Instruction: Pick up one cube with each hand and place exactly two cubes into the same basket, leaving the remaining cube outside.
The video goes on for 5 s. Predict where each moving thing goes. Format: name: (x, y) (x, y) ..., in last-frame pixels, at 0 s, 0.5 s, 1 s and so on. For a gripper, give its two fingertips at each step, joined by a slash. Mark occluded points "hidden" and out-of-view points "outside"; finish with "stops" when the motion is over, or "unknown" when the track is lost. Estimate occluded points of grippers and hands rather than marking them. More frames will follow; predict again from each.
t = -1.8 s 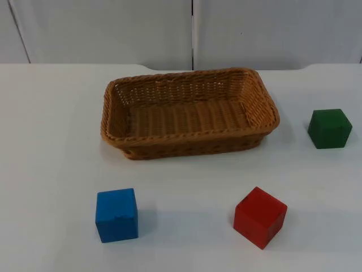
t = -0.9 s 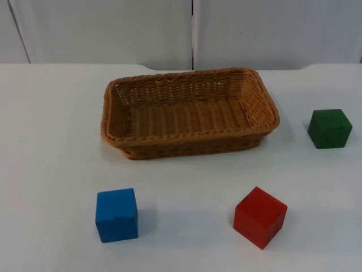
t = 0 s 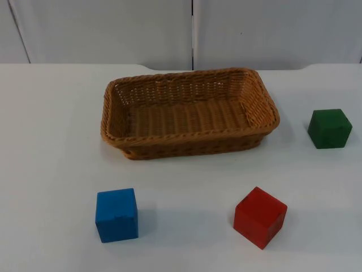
robot's left gripper: outside outside outside outside outside outside (11, 113)/(76, 105) (61, 159)/(122, 158) (80, 180)/(138, 178) (86, 194)/(143, 194) (89, 215)/(143, 216)
robot's right gripper: outside outside outside outside outside outside outside (348, 88)/outside (328, 93)/outside (318, 117)/(360, 111) (315, 110)/(356, 104)

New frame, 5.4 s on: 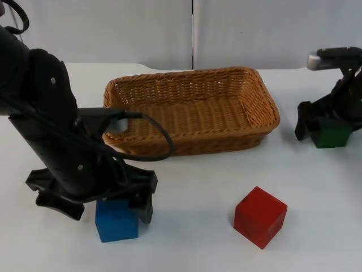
blue cube: (117, 215) (114, 213) (110, 211) (107, 149) (102, 88) (103, 81) (110, 65) (121, 64) (132, 75) (144, 86) (145, 95)
green cube: (330, 129) (336, 111) (343, 90) (353, 44) (361, 2) (354, 2) (336, 11) (306, 33) (272, 58) (239, 83) (232, 96)
robot's left gripper: (89, 216)/(143, 217) (99, 216)/(133, 217) (97, 215)/(128, 216) (90, 105)/(124, 105) (85, 90)/(120, 90) (86, 84)/(120, 84) (89, 63)/(123, 64) (121, 61)/(150, 66) (135, 64)/(160, 69) (136, 84)/(159, 90) (137, 98)/(159, 104)
robot's right gripper: (304, 136)/(343, 130) (313, 133)/(334, 130) (323, 95)/(345, 92) (359, 0)/outside outside outside outside (276, 25)/(299, 21) (237, 48)/(258, 46) (215, 80)/(235, 77) (214, 100)/(233, 97)

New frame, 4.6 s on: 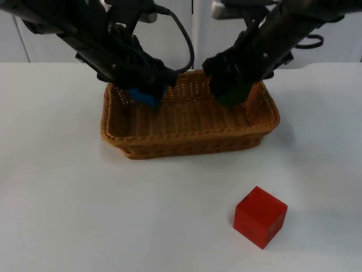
blue cube: (147, 88) (144, 96) (145, 112) (146, 117) (147, 116) stops
green cube: (232, 88) (232, 98) (231, 103) (231, 105) (227, 108) (222, 111) stops
robot's left gripper: (136, 85)/(159, 91) (137, 98)/(159, 104) (137, 103)/(159, 109) (137, 116)/(158, 123) (128, 97)/(167, 110) (119, 19)/(165, 31) outside outside outside outside outside
robot's right gripper: (214, 88)/(233, 86) (214, 100)/(233, 97) (214, 100)/(233, 97) (214, 103)/(233, 100) (209, 98)/(238, 93) outside outside outside outside outside (271, 22)/(311, 16)

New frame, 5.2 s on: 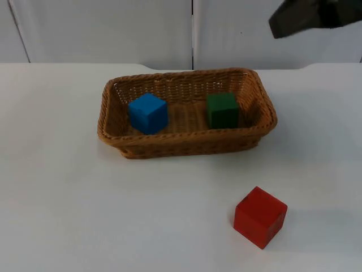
robot's right gripper: (286, 29)/(327, 23) (332, 23)/outside outside outside outside outside outside outside outside outside outside

